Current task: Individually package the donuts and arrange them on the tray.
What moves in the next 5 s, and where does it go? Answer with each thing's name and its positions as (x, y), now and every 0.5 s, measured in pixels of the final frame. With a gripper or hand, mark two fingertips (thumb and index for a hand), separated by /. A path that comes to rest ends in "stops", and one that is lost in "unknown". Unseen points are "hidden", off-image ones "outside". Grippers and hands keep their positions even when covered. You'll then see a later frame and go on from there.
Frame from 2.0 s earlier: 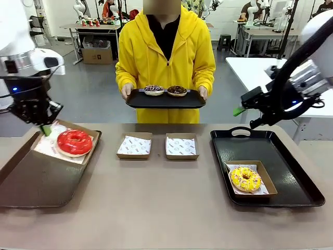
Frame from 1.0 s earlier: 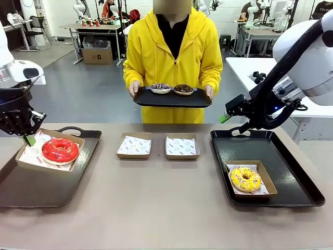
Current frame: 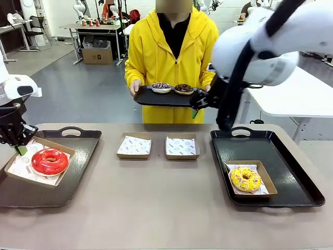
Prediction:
red glazed donut: (49, 162) (49, 166) (49, 165) (49, 165) (51, 169) (55, 170) (58, 173) (59, 175) (59, 176) stops
paper-lined cardboard box: (40, 162) (40, 166) (40, 165) (40, 165) (42, 169) (47, 171) (50, 173) (51, 175) (51, 177) (50, 180) (50, 180)
robot's left gripper: (23, 153)/(23, 153) (24, 157)/(23, 157) (23, 156)/(23, 156) (23, 156)/(23, 156) (25, 160)/(25, 160) (30, 162)/(30, 162) (34, 165)/(33, 165) (35, 167)/(34, 167) (46, 166)/(24, 165) (47, 166)/(24, 165) (49, 165)/(25, 164)
robot's right gripper: (216, 123)/(193, 118) (207, 125)/(185, 121) (210, 126)/(189, 122) (210, 126)/(189, 123) (209, 138)/(188, 136) (211, 144)/(190, 142) (210, 146)/(188, 144) (209, 148)/(188, 146) (202, 149)/(195, 149) (200, 150)/(198, 149) (199, 149)/(199, 149)

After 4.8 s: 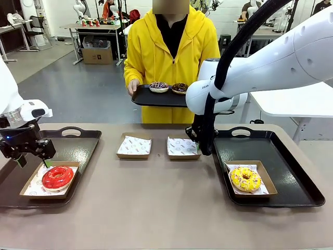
paper-lined cardboard box: (184, 146) (182, 146) (183, 126) (184, 114) (183, 112) (183, 111) (183, 111) (183, 111) (183, 113) (196, 112) (208, 111)
chocolate glazed donut: (180, 89) (180, 89) (180, 87) (179, 86) (178, 86) (177, 86) (175, 77) (185, 107) (180, 112) (191, 111) (203, 111)
chocolate donut with colorful sprinkles: (159, 87) (158, 87) (157, 86) (157, 85) (157, 86) (156, 86) (156, 86) (157, 87) (157, 87) (151, 88) (145, 89)
small black serving tray: (170, 96) (170, 96) (169, 95) (168, 94) (167, 94) (166, 95) (166, 95) (168, 96) (167, 96) (161, 97) (156, 97)
hand on the left: (134, 91)/(133, 97) (133, 91)/(132, 97) (132, 90)/(131, 96) (143, 85)/(147, 83) (162, 84)/(172, 81) (172, 87)/(186, 88) (169, 78)/(185, 76) (176, 108)/(190, 108) (163, 91)/(177, 89) (144, 92)/(150, 93) (124, 93)/(123, 97)
robot's left gripper: (48, 166)/(25, 165) (53, 152)/(31, 156) (17, 126)/(7, 141) outside outside outside outside outside outside outside outside
robot's right gripper: (199, 149)/(199, 149) (198, 147)/(198, 147) (202, 126)/(202, 126) (202, 113)/(202, 113) (202, 112)/(201, 112) (202, 111)/(201, 111) (202, 111)/(201, 111) (202, 111)/(201, 111) (202, 111)/(201, 111) (202, 111)/(201, 111) (219, 109)/(219, 109)

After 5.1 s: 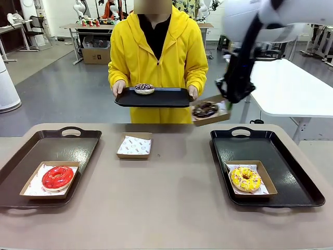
paper-lined cardboard box: (211, 110) (238, 118) (249, 122) (249, 123) (249, 125) (252, 129) (255, 134) (255, 137) (253, 139) (252, 140) (251, 141)
chocolate glazed donut: (205, 110) (232, 119) (243, 123) (243, 124) (243, 126) (247, 131) (250, 136) (250, 139) (248, 141) (247, 142) (246, 143)
chocolate donut with colorful sprinkles: (144, 89) (144, 89) (147, 89) (153, 88) (158, 87) stops
small black serving tray: (155, 97) (155, 98) (159, 98) (164, 97) (170, 96) stops
hand on the left: (120, 93)/(118, 98) (120, 93)/(118, 99) (123, 93)/(121, 98) (129, 92)/(127, 97) (134, 91)/(132, 96) stops
hand on the right: (191, 95)/(194, 99) (192, 95)/(194, 100) (195, 95)/(198, 100) (201, 94)/(203, 99) (206, 94)/(208, 99) stops
robot's left gripper: outside (37, 111)/(23, 126) (80, 125)/(60, 132) (96, 131)/(76, 133) (94, 130)/(73, 132) (98, 124)/(77, 126) (112, 114)/(91, 116) (121, 123)/(102, 124) (125, 129)/(106, 130) (127, 132)/(107, 133) (127, 137)/(108, 137)
robot's right gripper: (230, 109)/(229, 109) (268, 117)/(267, 117) (268, 124)/(267, 124) (268, 124)/(268, 124) (268, 124)/(268, 124) (268, 123)/(268, 123) (276, 129)/(275, 129) (272, 138)/(272, 138) (270, 140)/(270, 140) (268, 141)/(268, 141) (268, 143)/(268, 143)

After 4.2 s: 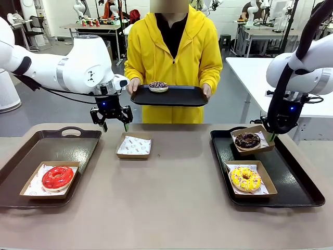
paper-lined cardboard box: (252, 140) (252, 141) (251, 142) (250, 143) (251, 146) stops
paper-lined cardboard box: (135, 145) (135, 145) (135, 145) (135, 145) (135, 145) (135, 146) (136, 146) (137, 129) (138, 117) (139, 107) (139, 107)
hand on the left: (135, 90)/(133, 96) (135, 90)/(133, 96) (135, 90)/(133, 95) (135, 90)/(133, 95) (135, 90)/(134, 95) (135, 90)/(133, 95) (135, 89)/(133, 95) (134, 89)/(132, 94) (140, 87)/(143, 88) (147, 84)/(158, 80) (144, 83)/(159, 80)
robot's left gripper: (126, 130)/(107, 131) (127, 134)/(108, 135) (128, 138)/(109, 139) (128, 142)/(109, 142) (122, 143)/(117, 144) (122, 146)/(119, 146) (121, 146)/(121, 146) (122, 129)/(122, 129) (119, 107)/(119, 107) (122, 104)/(122, 104) (122, 104)/(121, 104)
robot's right gripper: (270, 140)/(270, 140) (268, 142)/(267, 142) (268, 143)/(268, 143) (267, 143)/(267, 143) (271, 144)/(264, 143) (277, 143)/(258, 141) (280, 141)/(257, 139) (288, 133)/(268, 122) (319, 137)/(311, 117) (326, 140)/(325, 119) (329, 140)/(329, 119)

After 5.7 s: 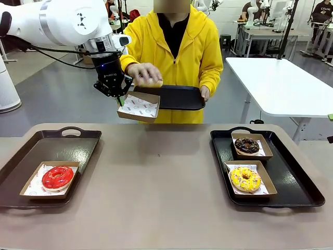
paper-lined cardboard box: (139, 107) (139, 108) (139, 109) (120, 110) (89, 112) (59, 124) (53, 129) (53, 130) (54, 134) (55, 138) (56, 142)
chocolate donut with colorful sprinkles: (149, 81) (142, 101) (139, 108) (121, 110) (92, 113) (64, 127) (57, 131) (57, 132) (58, 136) (58, 140) (59, 144)
small black serving tray: (167, 97) (168, 98) (167, 98) (163, 98) (156, 99) (155, 100) (161, 100) (182, 96) (199, 89) (215, 82) (233, 77)
hand on the left: (139, 82)/(161, 80) (133, 99)/(157, 98) (129, 95)/(138, 98) (125, 90)/(124, 95) (120, 94)/(118, 99) (118, 96)/(117, 101) (125, 96)/(124, 102) (149, 96)/(150, 102) (179, 92)/(180, 97) (209, 88)/(211, 92) (238, 85)/(239, 88)
hand on the right: (203, 96)/(205, 102) (204, 96)/(205, 101) (203, 96)/(205, 101) (199, 97)/(201, 101) (192, 98)/(194, 102) (191, 97)/(193, 102) (196, 95)/(199, 99) (210, 88)/(212, 91) (217, 80)/(216, 83) (224, 72)/(220, 75) (232, 66)/(227, 69)
robot's left gripper: (122, 104)/(121, 104) (122, 104)/(121, 104) (122, 104)/(121, 104) (121, 104)/(121, 104) (78, 106)/(78, 106) (37, 122)/(37, 122) (35, 125)/(34, 125) (35, 125)/(34, 125) (40, 132)/(39, 132) (40, 136)/(40, 136) (40, 138)/(40, 138)

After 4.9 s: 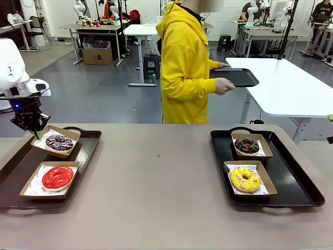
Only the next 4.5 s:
small black serving tray: (229, 77) (251, 79) (269, 81) (276, 87) (282, 94) stops
hand on the left: (233, 84)/(235, 87) (258, 88)/(257, 91) (279, 91)/(277, 95) (285, 96)/(284, 101) (290, 101)/(291, 106) (291, 102)/(293, 107) stops
hand on the right: (229, 66)/(224, 68) (243, 68)/(238, 70) (254, 71)/(251, 72) (259, 78)/(260, 76) (263, 85)/(270, 80) stops
robot's left gripper: (40, 138)/(40, 138) (45, 137)/(34, 137) (45, 135)/(32, 135) (50, 131)/(31, 133) (36, 122)/(21, 130) outside outside stops

